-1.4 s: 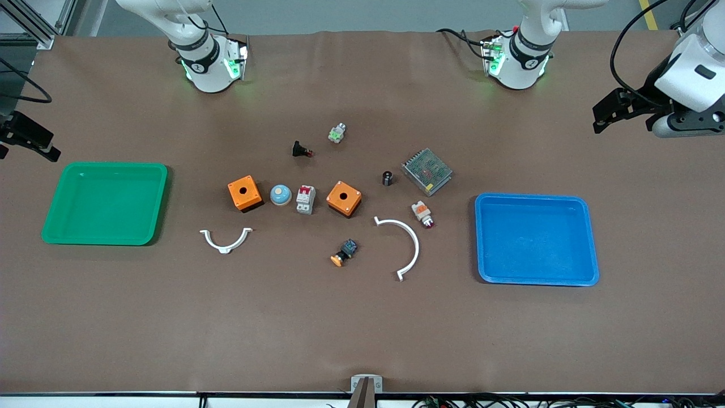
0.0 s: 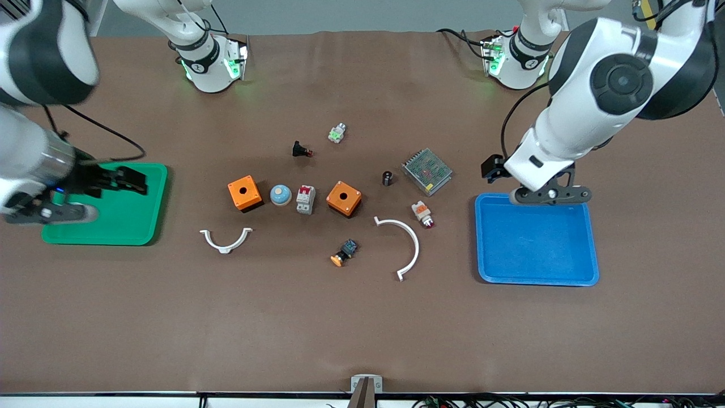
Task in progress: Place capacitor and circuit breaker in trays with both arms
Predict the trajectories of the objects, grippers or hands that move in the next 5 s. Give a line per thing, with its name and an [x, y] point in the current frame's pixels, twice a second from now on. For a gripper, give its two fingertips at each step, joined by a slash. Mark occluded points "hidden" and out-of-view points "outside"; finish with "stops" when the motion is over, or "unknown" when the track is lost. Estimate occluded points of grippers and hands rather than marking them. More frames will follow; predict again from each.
small black capacitor: [387, 178] hidden hidden hidden hidden hidden hidden hidden [528, 235] stops
white and red circuit breaker: [306, 199] [306, 199] [306, 199] [306, 199] [306, 199] [304, 199] [300, 197] [273, 189] [165, 161] [116, 186] [94, 204]
robot's left gripper: [490, 180]/[531, 180] [443, 190]/[480, 186] [377, 185]/[406, 175] [376, 178]/[399, 170] [379, 180]/[390, 176] [412, 201]/[422, 196] [507, 223]/[516, 216] [517, 234]/[525, 227] [520, 239]/[534, 229] [559, 250]/[588, 232] [611, 214]/[654, 201]
robot's right gripper: [106, 195]/[148, 191] [196, 208]/[234, 205] [256, 210]/[289, 210] [276, 202]/[307, 203] [288, 193]/[318, 194] [290, 196]/[314, 197] [297, 199]/[310, 199] [278, 182]/[292, 183] [149, 158]/[166, 159] [80, 184]/[96, 184] [77, 204]/[91, 204]

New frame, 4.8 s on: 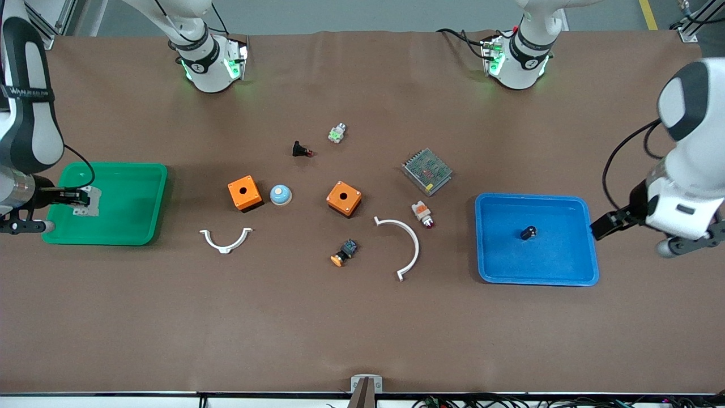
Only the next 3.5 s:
white and red circuit breaker: [87, 202] [105, 206] stops
robot's left gripper: [596, 238]/[634, 223] [619, 177]/[666, 168] [621, 152]/[668, 145] [615, 134]/[660, 127] [606, 129]/[653, 123] [609, 126]/[658, 121] [611, 123]/[661, 120] [614, 127]/[664, 127]
robot's right gripper: [72, 201]/[87, 201] [90, 205]/[103, 205] [96, 207]/[111, 208] [69, 195]/[103, 196] [86, 178]/[123, 181] [88, 171]/[126, 175] [59, 167]/[101, 171] [36, 176]/[80, 181]

